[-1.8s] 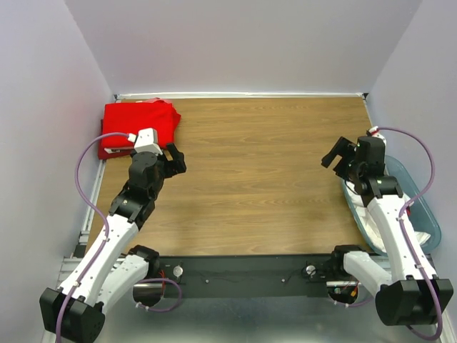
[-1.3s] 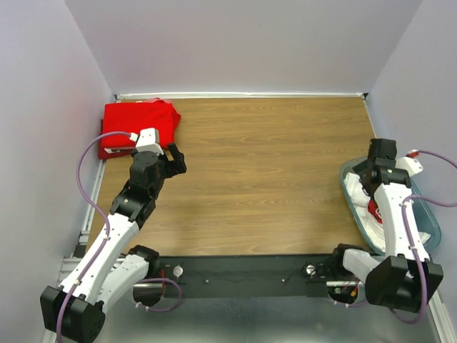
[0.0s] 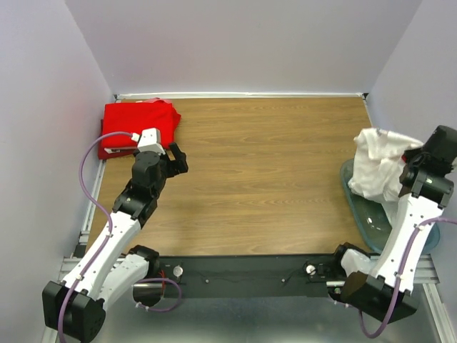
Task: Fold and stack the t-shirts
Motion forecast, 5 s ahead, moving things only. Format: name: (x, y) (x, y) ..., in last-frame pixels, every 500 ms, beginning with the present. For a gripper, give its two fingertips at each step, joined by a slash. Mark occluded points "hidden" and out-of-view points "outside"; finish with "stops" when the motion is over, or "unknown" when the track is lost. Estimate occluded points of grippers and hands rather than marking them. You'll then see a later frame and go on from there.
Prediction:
white t-shirt with red print: (384, 171) (381, 126) (319, 104) (221, 136) (211, 159) (211, 159) (211, 159) (211, 159) (211, 159) (214, 156) (214, 141)
robot's left gripper: (162, 157)/(184, 154) (162, 154)/(184, 150) (162, 143)/(184, 140) (154, 149)/(176, 145) (173, 167)/(193, 163) (208, 165)/(226, 166) (216, 170)/(228, 172) (219, 172)/(227, 174) (220, 176)/(220, 176) (228, 153)/(228, 153) (245, 63)/(245, 63)
robot's right gripper: (418, 155)/(418, 155) (420, 78)/(420, 78) (311, 44)/(311, 44) (231, 94)/(252, 100) (254, 167)/(275, 171) (280, 174)/(300, 184) (282, 176)/(301, 187) (282, 178)/(301, 188) (281, 179)/(301, 189) (279, 180)/(298, 190) (270, 173)/(288, 182)

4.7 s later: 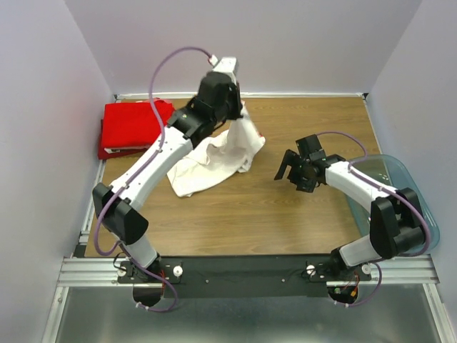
white t-shirt with red print: (216, 154) (214, 132) (221, 128) (227, 126) (227, 131) (225, 142) (222, 153) (225, 166) (228, 173) stops
robot's left gripper: (241, 105)/(241, 105) (249, 52)/(249, 52) (251, 38)/(251, 38) (231, 32)/(231, 32) (231, 36)/(231, 36) (200, 36)/(200, 36) (168, 65)/(168, 65) (159, 129)/(159, 129) (160, 138)/(160, 138) stops
robot's right gripper: (277, 178)/(296, 188) (257, 174)/(273, 179) (218, 175)/(235, 173) (219, 194)/(235, 191) (217, 196)/(230, 193) (229, 193)/(229, 193) (285, 145)/(285, 145) (276, 194)/(296, 196) (286, 179)/(301, 184) (279, 174)/(290, 178) (277, 177)/(280, 178)

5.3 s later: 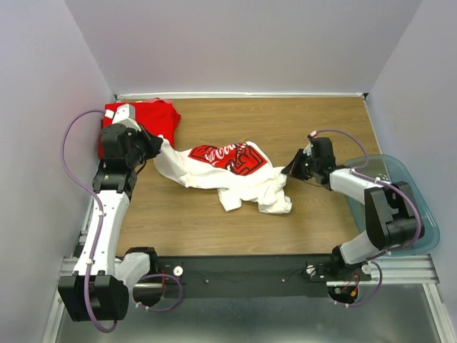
white t-shirt with red print: (229, 173) (234, 138) (241, 112) (240, 134) (236, 125) (224, 100) (229, 120) (239, 152) (240, 166) (239, 172) (239, 172)
robot's left gripper: (161, 138)/(161, 138) (151, 68)/(151, 68) (120, 30)/(120, 30) (36, 18)/(36, 18) (155, 37)/(155, 37) (141, 21)/(141, 21) (89, 45)/(89, 45) (109, 16)/(109, 16) (189, 36)/(200, 36) (198, 66)/(218, 68) (186, 146)/(206, 145)
robot's right gripper: (283, 171)/(283, 171) (316, 90)/(316, 90) (372, 58)/(372, 58) (432, 44)/(432, 44) (342, 76)/(342, 76) (344, 80)/(344, 80) (401, 72)/(401, 72) (399, 74)/(399, 74) (331, 95)/(331, 96) (302, 98)/(322, 104) (258, 147)/(277, 150)

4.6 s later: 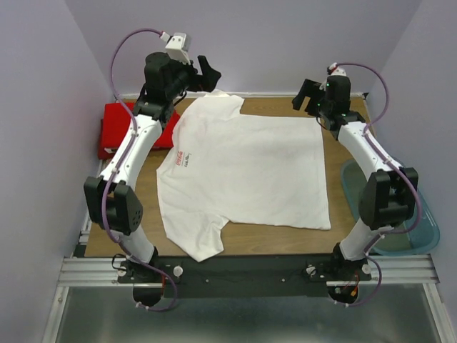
white t-shirt with red print: (239, 172) (239, 172) (240, 171) (241, 165) (243, 161) (243, 161) (243, 161) (243, 161) (243, 160) (248, 154) (248, 154)
robot's left gripper: (197, 70)/(218, 73) (186, 151)/(206, 150) (187, 163)/(206, 161) (191, 152)/(210, 150) (195, 136)/(214, 134) (166, 154)/(188, 147) (162, 187)/(180, 174) (169, 188)/(188, 178) (169, 188)/(189, 178) (170, 194)/(188, 183) (192, 202)/(207, 195)
robot's right gripper: (293, 102)/(313, 107) (258, 149)/(277, 152) (263, 156)/(283, 160) (267, 148)/(287, 153) (270, 144)/(290, 148) (236, 187)/(256, 186) (231, 220)/(251, 217) (217, 222)/(235, 220) (219, 228)/(219, 228) (228, 182)/(228, 182) (228, 179)/(228, 179)

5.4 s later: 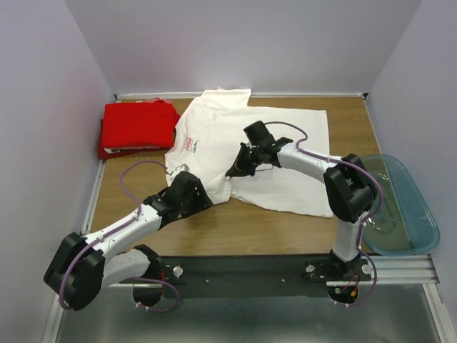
robot's left gripper: (198, 208)/(212, 202) (198, 204)/(212, 199) (205, 199)/(205, 199) (204, 195)/(204, 195) (201, 174)/(207, 174) (201, 177)/(214, 176) (203, 199)/(214, 197) (208, 190)/(216, 188) (219, 181)/(219, 181) (213, 175)/(226, 173) (212, 187)/(219, 186)
robot's right gripper: (227, 176)/(227, 176) (227, 176)/(227, 176) (226, 176)/(226, 176) (228, 178)/(228, 178) (230, 178)/(230, 178) (231, 177)/(231, 177) (236, 176)/(242, 179) (240, 175)/(246, 177) (241, 174)/(247, 177) stops

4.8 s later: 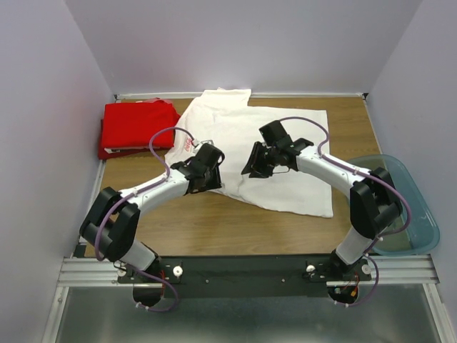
robot's left gripper: (212, 185)/(219, 184) (214, 188)/(220, 187) (218, 185)/(219, 185) (216, 184)/(216, 184) (208, 188)/(208, 188) (205, 198)/(205, 198) (204, 198)/(206, 198) (205, 198)/(206, 198) (196, 189)/(196, 189) (190, 184)/(190, 184) (188, 194)/(188, 194)
robot's right gripper: (243, 173)/(249, 176) (244, 172)/(250, 175) (245, 173)/(251, 176) (248, 177)/(255, 180) (276, 190)/(284, 194) (309, 199)/(319, 205) (314, 199)/(325, 207) (314, 199)/(324, 207) (318, 201)/(329, 212) (324, 210)/(334, 220) (327, 213)/(335, 222)

